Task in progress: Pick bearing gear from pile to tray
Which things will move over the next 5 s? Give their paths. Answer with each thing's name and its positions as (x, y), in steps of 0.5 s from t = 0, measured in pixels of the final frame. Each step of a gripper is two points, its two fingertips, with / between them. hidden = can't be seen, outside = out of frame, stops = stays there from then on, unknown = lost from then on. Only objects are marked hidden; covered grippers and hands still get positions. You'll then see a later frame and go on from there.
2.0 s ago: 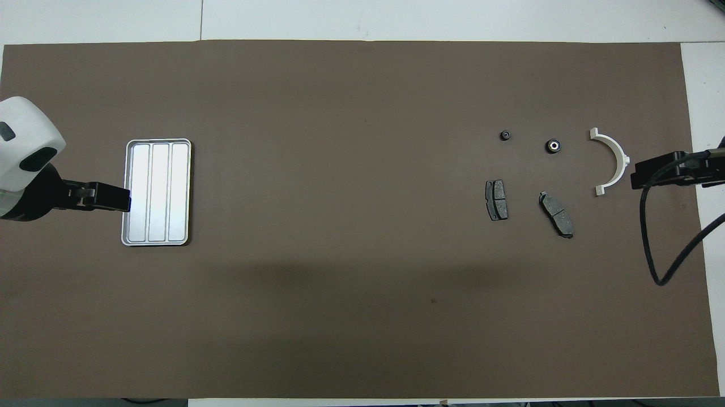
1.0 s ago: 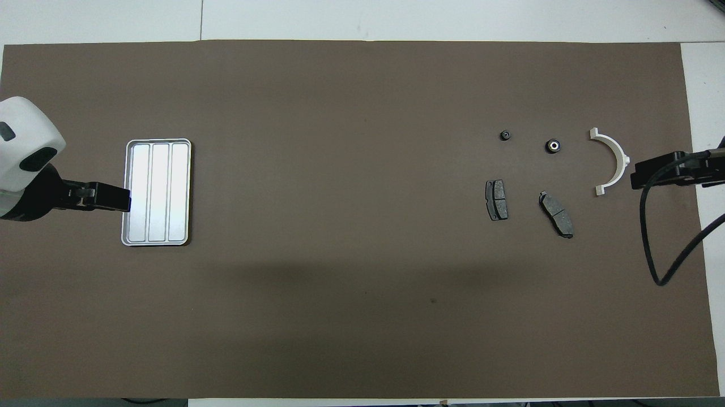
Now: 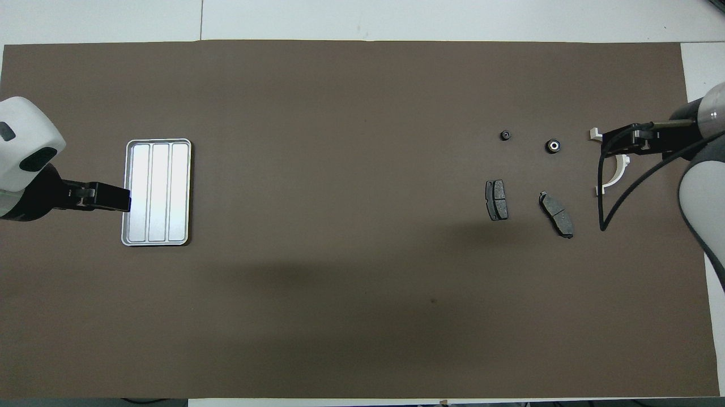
robot's left gripper: (123, 203)/(63, 202) (123, 203)/(63, 202) (123, 203)/(63, 202) (123, 203)/(63, 202) (123, 203)/(63, 202) (123, 203)/(63, 202) (123, 203)/(63, 202) (123, 203)/(63, 202) (123, 203)/(63, 202) (121, 203)/(61, 201) (102, 200)/(41, 202)
robot's right gripper: (663, 153)/(605, 151) (612, 144)/(564, 135) (585, 143)/(544, 130) (573, 146)/(535, 133) (572, 148)/(538, 136) (572, 154)/(539, 142) (562, 151)/(545, 145) (561, 150)/(547, 145) (572, 147)/(558, 142) (582, 138)/(563, 134) (479, 173)/(461, 165)

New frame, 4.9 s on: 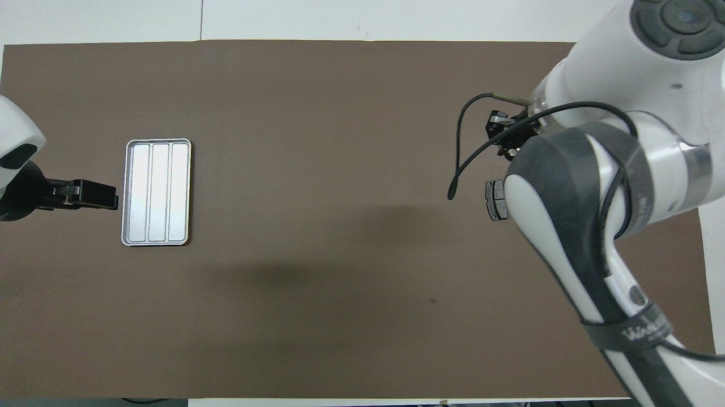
robot's left gripper: (110, 201)/(49, 202) (99, 196)/(38, 199) (101, 198)/(44, 203) (107, 196)/(52, 200) (123, 194)/(70, 199) (125, 192)/(72, 199) (136, 189)/(83, 198) (254, 189)/(210, 203) (334, 219)/(294, 231) (356, 226)/(316, 237) (357, 224)/(319, 236)
robot's right gripper: (520, 158)/(500, 151) (399, 210)/(383, 199) (368, 227)/(354, 218) (349, 239)/(336, 231) (347, 237)/(335, 230) (347, 236)/(335, 229) (363, 224)/(339, 207) (456, 162)/(416, 139) (556, 136)/(514, 120) (552, 138)/(513, 125) (534, 138)/(497, 126)

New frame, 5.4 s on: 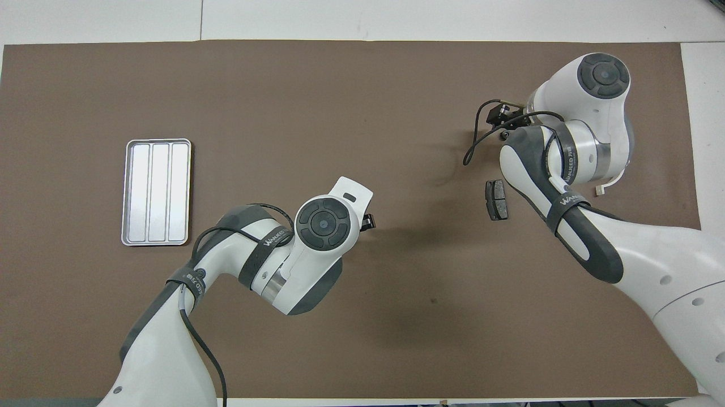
robot's left gripper: (358, 225)/(320, 236) (356, 226)/(322, 236) (354, 226)/(325, 235) (347, 227)/(333, 231) (294, 192)/(278, 195) (158, 195)/(142, 193) (154, 213)/(139, 211) (162, 221)/(147, 219) (166, 222)/(142, 218) (179, 208)/(150, 205) (221, 196)/(186, 198)
robot's right gripper: (528, 142)/(492, 129) (524, 144)/(491, 132) (518, 141)/(496, 133) (512, 137)/(504, 134) (514, 138)/(505, 135) (539, 140)/(527, 137) (452, 178)/(439, 172) (377, 199)/(367, 192) (359, 209)/(351, 202) (343, 216)/(335, 209) (342, 214)/(335, 208)

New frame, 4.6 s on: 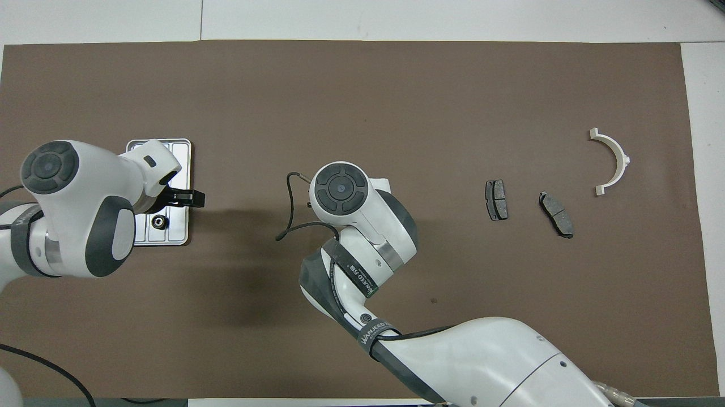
smaller black bearing gear: hidden hidden hidden (340, 214) hidden hidden hidden hidden hidden (131, 160) (146, 166)
robot's left gripper: (198, 200)/(164, 199) (220, 195)/(185, 197) (238, 194)/(204, 199) (316, 210)/(285, 219) (348, 209)/(318, 220) (341, 209)/(324, 215) (339, 211)/(330, 214) (298, 185)/(289, 187) (176, 160)/(165, 160) (131, 161)/(121, 160) (148, 165)/(138, 164)
robot's right gripper: (342, 214)/(334, 208) (343, 215)/(336, 209) (359, 212)/(330, 188) (421, 167)/(383, 139) (525, 127)/(475, 116) (583, 112)/(531, 108) (603, 111)/(549, 116) (661, 144)/(598, 151) (703, 176)/(635, 180) (697, 172)/(631, 176) (692, 172)/(626, 176)

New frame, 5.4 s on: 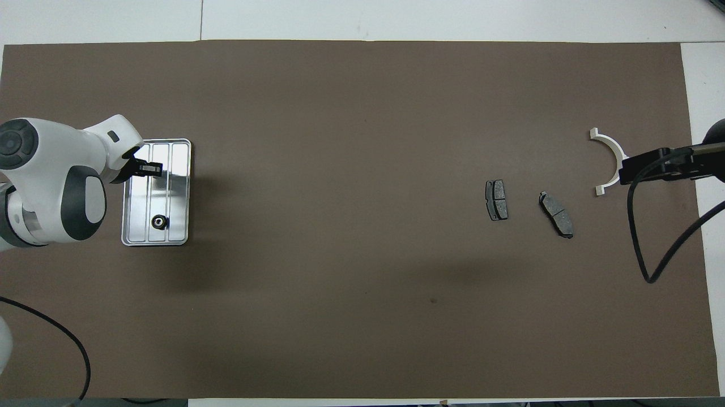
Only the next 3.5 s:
robot's left gripper: (156, 171)/(146, 170) (170, 170)/(135, 166) (146, 143)/(99, 142) (133, 160)/(75, 166) (100, 185)/(35, 193) (94, 196)/(29, 205) (87, 197)/(22, 205) (88, 198)/(24, 204)

